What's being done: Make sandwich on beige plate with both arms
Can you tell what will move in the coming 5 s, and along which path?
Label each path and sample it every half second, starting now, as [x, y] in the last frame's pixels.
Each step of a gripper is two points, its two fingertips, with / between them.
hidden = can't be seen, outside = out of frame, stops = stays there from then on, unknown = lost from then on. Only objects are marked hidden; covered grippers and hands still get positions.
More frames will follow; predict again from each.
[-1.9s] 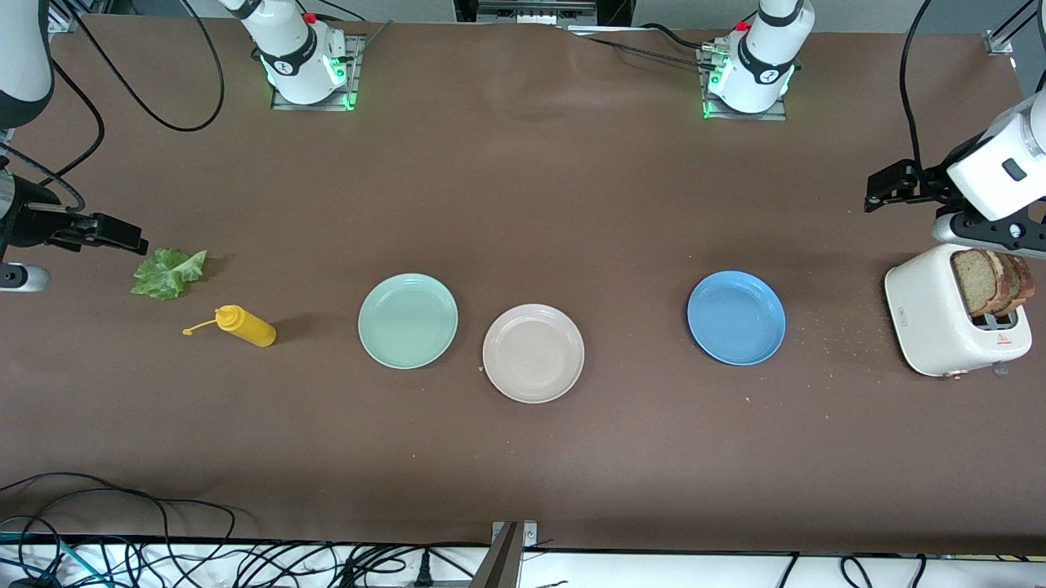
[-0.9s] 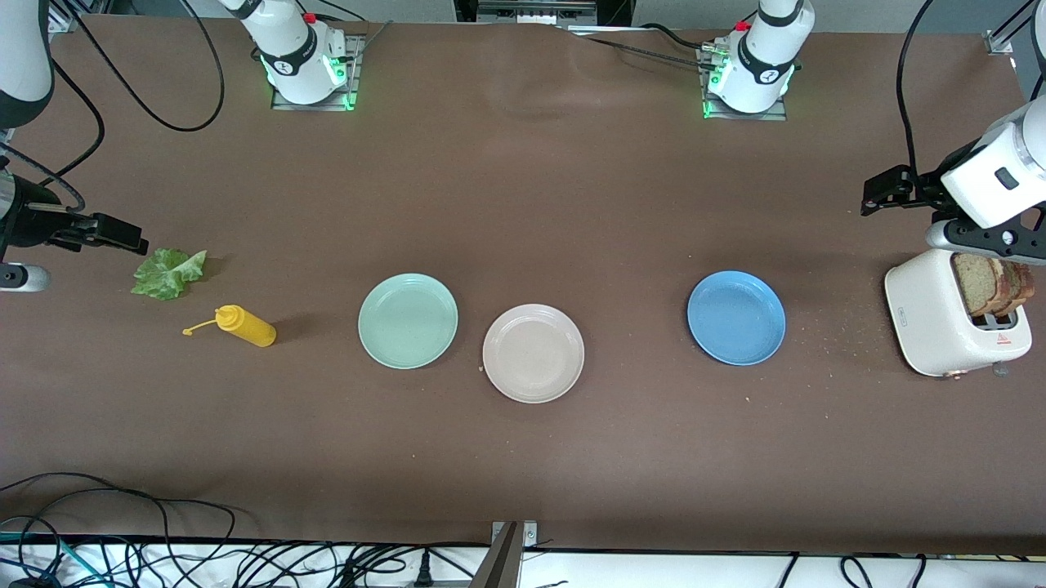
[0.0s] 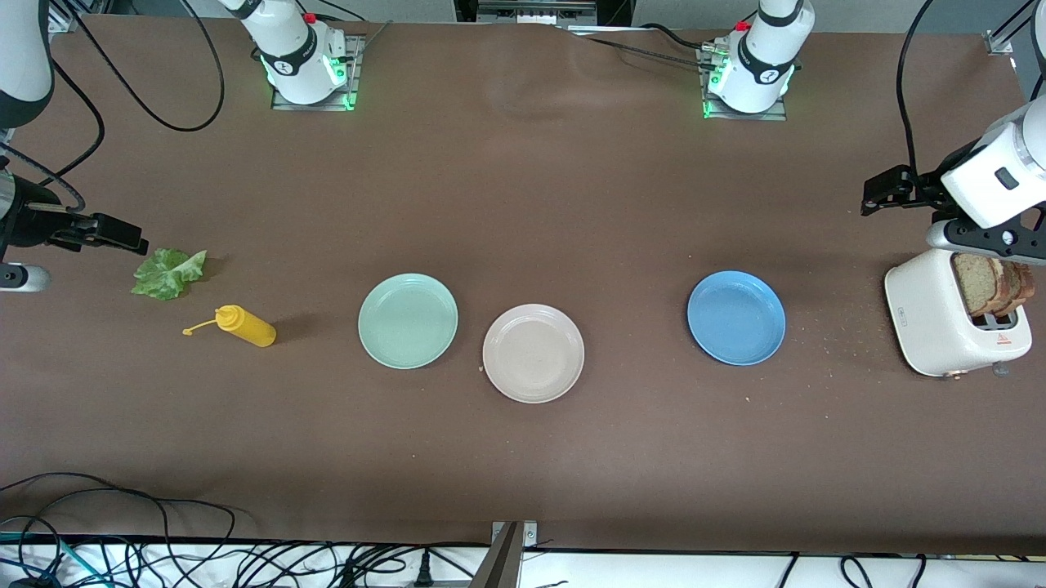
robot's left gripper: [862, 210]/[927, 222] [862, 210]/[927, 222] [864, 210]/[928, 222] [866, 211]/[931, 222] [869, 211]/[934, 222] [883, 213]/[948, 221] stops

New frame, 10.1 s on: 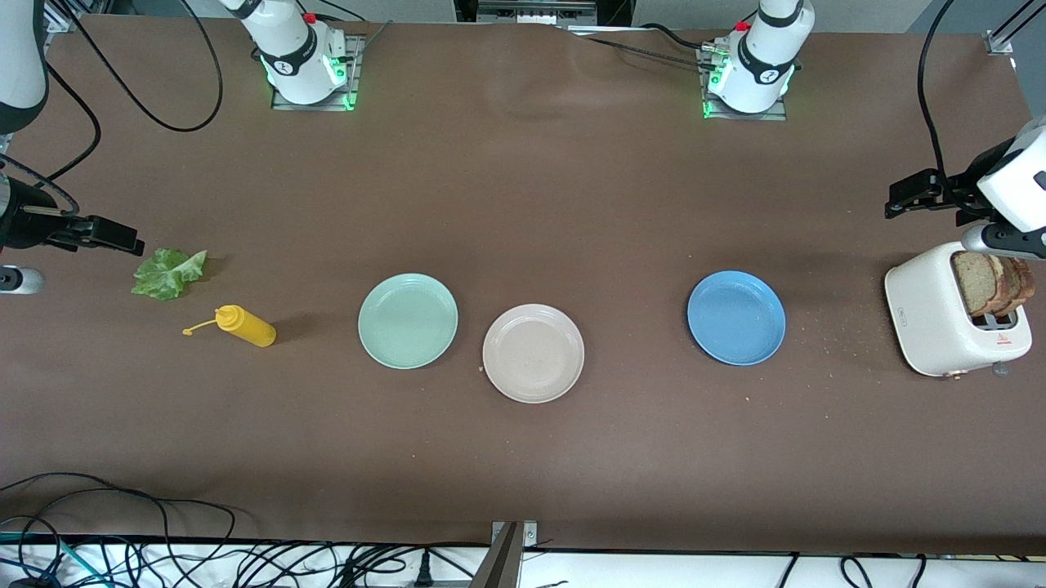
robot's left gripper: [886, 213]/[951, 221] [887, 215]/[952, 222] [926, 231]/[990, 231] [919, 273]/[976, 269] [959, 278]/[1018, 273] [975, 282]/[1035, 278] [967, 287]/[1024, 283] [964, 285]/[1018, 281] [975, 283]/[995, 281] [982, 283]/[987, 282] [999, 282]/[1003, 282]

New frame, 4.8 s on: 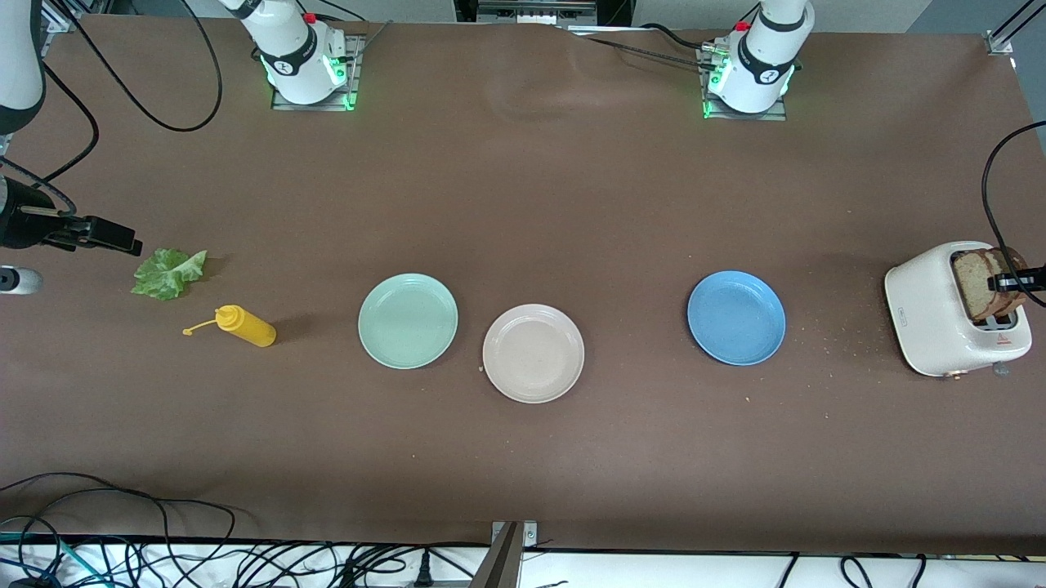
light brown bread slice: [976, 286] [985, 284] [876, 291] [700, 304] [606, 323] [576, 331] [548, 339] [519, 348] [523, 350] stops
robot's left gripper: [989, 285]/[994, 284] [1006, 276]/[1011, 276] [900, 282]/[904, 282] [731, 301]/[733, 301] [629, 324]/[631, 324] [574, 346]/[576, 346] [549, 348]/[551, 348] [537, 343]/[539, 344] [538, 348]/[553, 350] [552, 355]/[580, 358] [607, 365]/[640, 365]
robot's right gripper: [76, 245]/[136, 250] [76, 245]/[136, 250] [76, 245]/[136, 249] [77, 245]/[136, 249] [77, 245]/[136, 249] [77, 245]/[136, 249] [59, 246]/[115, 255] [64, 267]/[115, 280] [98, 286]/[142, 298] [130, 284]/[171, 295] [149, 268]/[187, 285]

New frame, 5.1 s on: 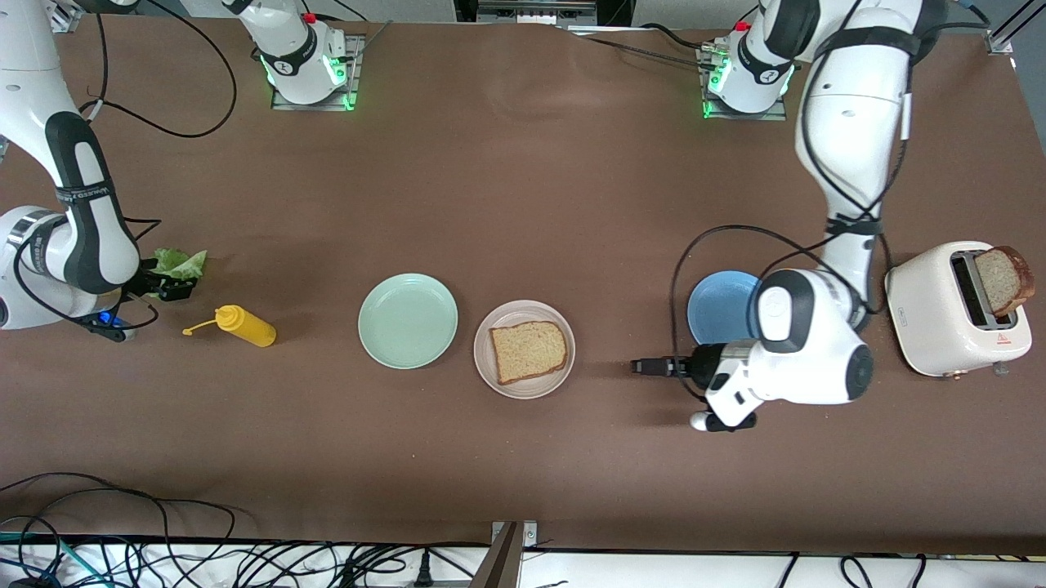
green lettuce leaf: [172, 273] [168, 271] [165, 271] [143, 270] [163, 275] [222, 288] [345, 313] [468, 337] [507, 341] [519, 351] [523, 353]
robot's left gripper: [633, 365]/[667, 366] [737, 359]/[777, 360] [777, 352]/[826, 355] [807, 334]/[861, 338] [809, 332]/[863, 336] [816, 329]/[871, 335] [842, 303]/[902, 315] [867, 293]/[927, 312] [848, 291]/[906, 308] [850, 263]/[907, 280] [903, 239]/[969, 254]
robot's right gripper: [156, 263]/[192, 280] [170, 260]/[191, 270] [181, 263]/[185, 265] [154, 261]/[157, 262] [137, 261]/[141, 262] [233, 276]/[238, 275] [384, 293]/[388, 291] [466, 310]/[469, 307] [507, 318]/[509, 315] [508, 339]/[510, 336] [508, 341]/[510, 338]

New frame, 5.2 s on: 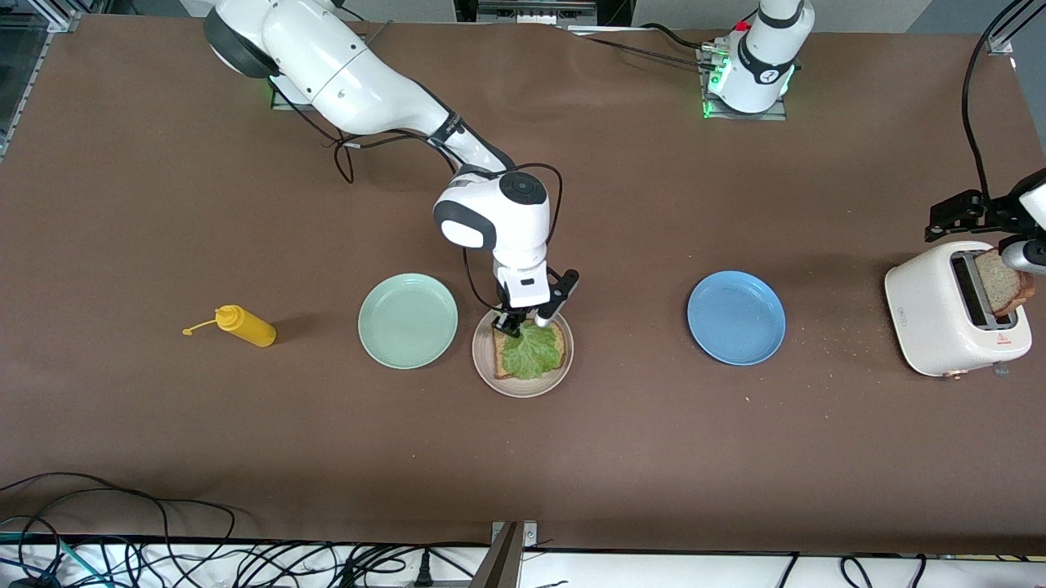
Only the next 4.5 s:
robot's left gripper: [925, 237]/[993, 250] [922, 236]/[990, 250] [934, 247]/[999, 258] [948, 256]/[1013, 265] [967, 256]/[1033, 262] [972, 257]/[1038, 262] stops
robot's right gripper: [513, 337]/[515, 334] [504, 347]/[522, 324] [479, 356]/[512, 326] [364, 332]/[418, 309] [199, 292]/[265, 281] [106, 274]/[174, 268] [104, 292]/[159, 275] [134, 298]/[167, 264] [173, 306]/[189, 263] [204, 316]/[215, 274]

